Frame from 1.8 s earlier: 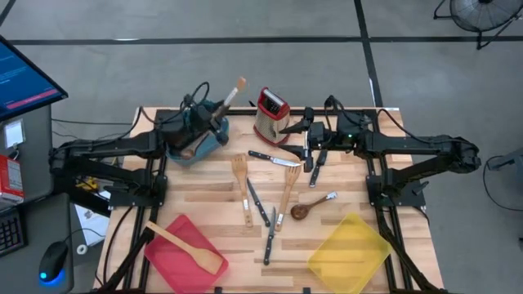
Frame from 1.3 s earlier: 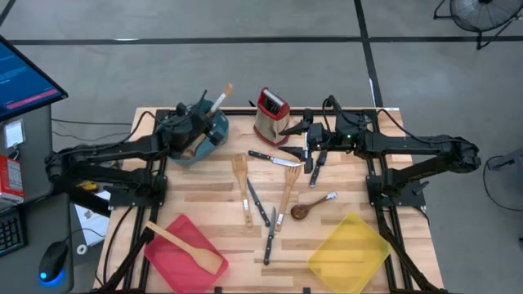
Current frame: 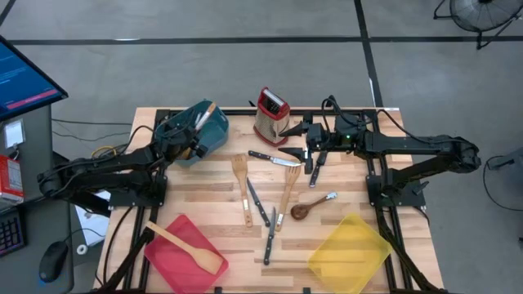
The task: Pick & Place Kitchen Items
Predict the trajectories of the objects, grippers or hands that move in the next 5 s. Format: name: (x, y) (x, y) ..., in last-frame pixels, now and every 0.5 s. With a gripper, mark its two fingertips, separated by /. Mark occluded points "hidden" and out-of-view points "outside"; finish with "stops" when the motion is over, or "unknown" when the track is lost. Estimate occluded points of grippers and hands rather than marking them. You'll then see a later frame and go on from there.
steel knife with black handle: (274, 159) (274, 159) (274, 159) (274, 159) (274, 159) (274, 159) (274, 159) (274, 159) (273, 150) (272, 140) (284, 144)
robot's left gripper: (197, 127)/(199, 129) (197, 127)/(202, 131) (205, 121)/(213, 128) (231, 156)/(231, 168) (242, 168)/(240, 180) (231, 156)/(229, 169) (204, 144)/(202, 158) stops
robot's right gripper: (278, 148)/(278, 135) (278, 148)/(278, 135) (278, 148)/(278, 135) (278, 149)/(278, 136) (277, 146)/(280, 134) (265, 158)/(268, 147) (263, 162)/(266, 152) (264, 163)/(267, 156) (264, 161)/(266, 158) (260, 140)/(261, 136) (310, 141)/(308, 134)

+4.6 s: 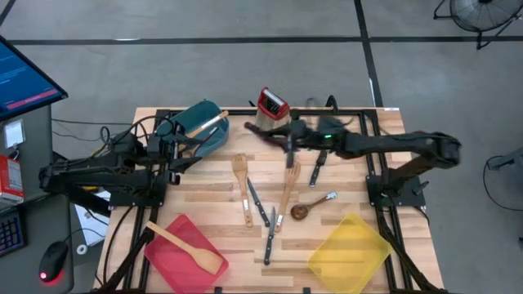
steel knife with black handle: (271, 138) (288, 145) (304, 152) (318, 165) (323, 201) (337, 238) (347, 255) (349, 256) (347, 253) stops
robot's right gripper: (265, 136)/(266, 131) (324, 147)/(322, 140) (351, 158)/(349, 149) (307, 168)/(305, 162) (315, 210)/(312, 205) (329, 247)/(328, 243) (341, 271)/(340, 265) (337, 258)/(336, 252) (339, 259)/(338, 254) (339, 256)/(339, 251) (339, 259)/(337, 247)

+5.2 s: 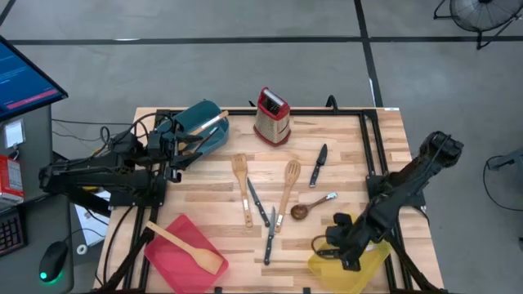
black-bladed knife: (319, 165) (319, 165) (319, 165) (319, 165) (319, 165) (318, 165) (316, 165) (317, 159) (319, 152) (319, 143) (318, 123)
robot's right gripper: (334, 257)/(332, 244) (307, 185)/(311, 176) (313, 171)/(324, 165) (311, 171)/(322, 168) (313, 174)/(325, 171) (315, 175)/(325, 172) (317, 175)/(322, 174) (312, 170)/(316, 168) (295, 155)/(298, 152) (331, 173)/(325, 165) (344, 177)/(337, 168)

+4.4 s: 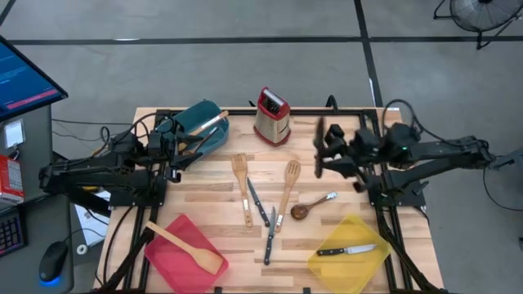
black-bladed knife: (320, 147) (318, 127) (317, 107) (317, 98) (317, 91) (302, 165) (317, 205) (340, 237) (353, 259) (352, 264) (349, 265)
robot's right gripper: (320, 165)/(316, 157) (348, 178)/(340, 169) (309, 127)/(312, 121) (323, 96)/(330, 93) (316, 103)/(323, 100) (304, 179)/(304, 173) (333, 236)/(333, 230) (358, 255)/(356, 248) (360, 257)/(358, 250) (360, 257)/(357, 247) (356, 258)/(354, 244)

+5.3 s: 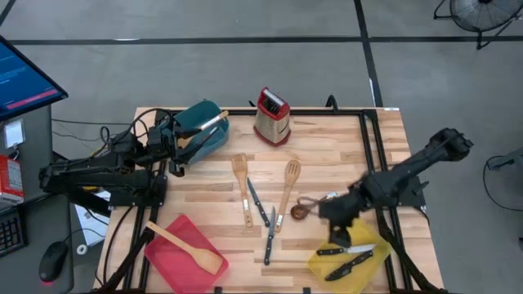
dark brown wooden spoon: (312, 206) (312, 206) (312, 206) (312, 202) (313, 183) (314, 164) (320, 163) (281, 147) (263, 142) stops
robot's left gripper: (201, 131)/(203, 143) (201, 131)/(203, 143) (202, 131)/(203, 144) (202, 131)/(203, 144) (202, 131)/(203, 143) (201, 131)/(203, 144) (202, 131)/(203, 144) (220, 137)/(220, 149) (241, 143)/(241, 154) (253, 145)/(253, 159) (264, 148)/(264, 163)
robot's right gripper: (329, 243)/(329, 231) (312, 217)/(309, 204) (316, 211)/(313, 198) (315, 208)/(315, 205) (298, 193)/(298, 190) (305, 170)/(304, 167) (317, 173)/(315, 169) (273, 150)/(273, 146) (258, 146)/(259, 143) stops

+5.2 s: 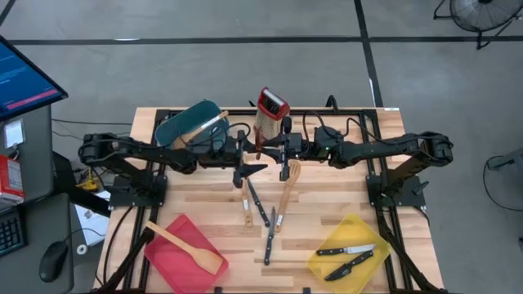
dark brown wooden spoon: (259, 141) (259, 141) (259, 141) (254, 137) (228, 118) (211, 121) (206, 126) (208, 130) (207, 135) (207, 139) (206, 142)
robot's left gripper: (268, 150)/(268, 164) (268, 155)/(268, 160) (268, 156)/(268, 159) (267, 155)/(267, 157) (225, 128)/(226, 130) (207, 136)/(209, 138) (200, 140)/(202, 142) (200, 142)/(202, 143) (200, 143)/(201, 144) stops
robot's right gripper: (256, 147)/(256, 144) (256, 150)/(256, 147) (256, 151)/(256, 147) (268, 147)/(268, 136) (288, 157)/(287, 143) (278, 163)/(277, 151) stops

